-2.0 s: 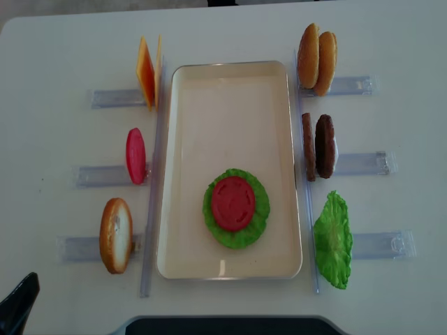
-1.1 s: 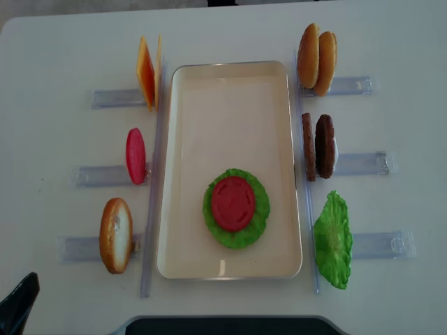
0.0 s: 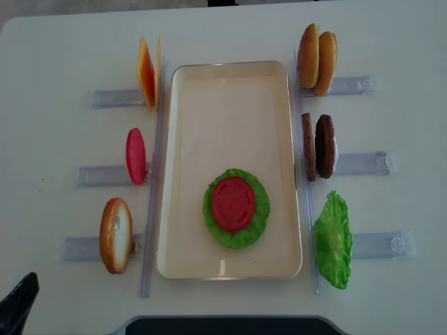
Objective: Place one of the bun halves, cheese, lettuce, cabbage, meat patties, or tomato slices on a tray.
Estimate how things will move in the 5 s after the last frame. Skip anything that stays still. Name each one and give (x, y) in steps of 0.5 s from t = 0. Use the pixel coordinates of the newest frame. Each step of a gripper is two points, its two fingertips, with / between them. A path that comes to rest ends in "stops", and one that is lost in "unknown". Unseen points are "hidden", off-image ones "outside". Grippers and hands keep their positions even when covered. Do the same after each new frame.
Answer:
right gripper: outside outside outside outside outside outside outside (313, 133)/(348, 131) (290, 128)/(325, 126) (288, 138)/(322, 134) (288, 145)/(323, 140)

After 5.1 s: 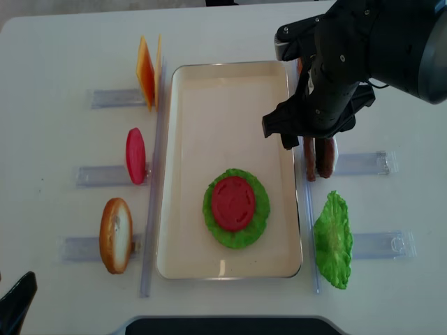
right gripper: (288, 147)/(323, 141) (288, 147)/(323, 141) (286, 147)/(320, 142) (283, 147)/(318, 142) (285, 148)/(319, 142) (288, 147)/(321, 142) (290, 146)/(322, 140) (292, 147)/(323, 140) (295, 150)/(321, 144) (299, 148)/(316, 144) (301, 147)/(314, 143)

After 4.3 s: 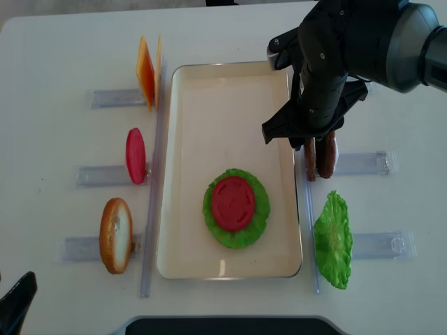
brown meat patty: (309, 147) (309, 147) (309, 147) (301, 128) (291, 102) (293, 70) (345, 26) (389, 33) (380, 97) (364, 147) (331, 174)
right gripper: (298, 149)/(317, 144) (300, 147)/(315, 143) (303, 146)/(313, 143) (295, 125)/(304, 123) (285, 98)/(294, 95) (287, 65)/(296, 63) (340, 17)/(349, 16) (384, 20)/(394, 20) (375, 85)/(384, 86) (359, 135)/(368, 136) (326, 163)/(336, 165)

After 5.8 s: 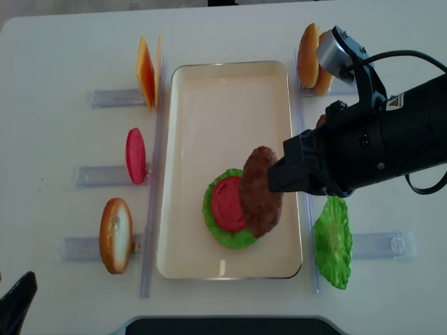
brown meat patty: (261, 191) (241, 190) (225, 190) (225, 193) (224, 195) (223, 196) (222, 196) (222, 196) (226, 192) (229, 192) (230, 194)
right gripper: (268, 180)/(272, 187) (249, 178)/(254, 185) (234, 178)/(239, 184) (233, 181)/(238, 187) (231, 183)/(237, 189) (230, 184)/(236, 189) (229, 185)/(235, 190) (229, 185)/(235, 191) (233, 180)/(239, 186) (236, 180)/(242, 186) (235, 182)/(246, 189)

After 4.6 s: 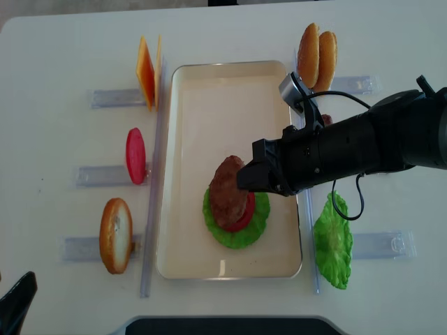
brown meat patty: (229, 192) (231, 194) (232, 196) (233, 199) stops
right gripper: (237, 180)/(242, 186) (234, 183)/(246, 189) (232, 185)/(250, 193) (229, 193)/(253, 200) (229, 203)/(254, 207) (248, 174)/(270, 177) (280, 107)/(300, 110) (338, 35)/(359, 34) (400, 6)/(421, 0) outside outside

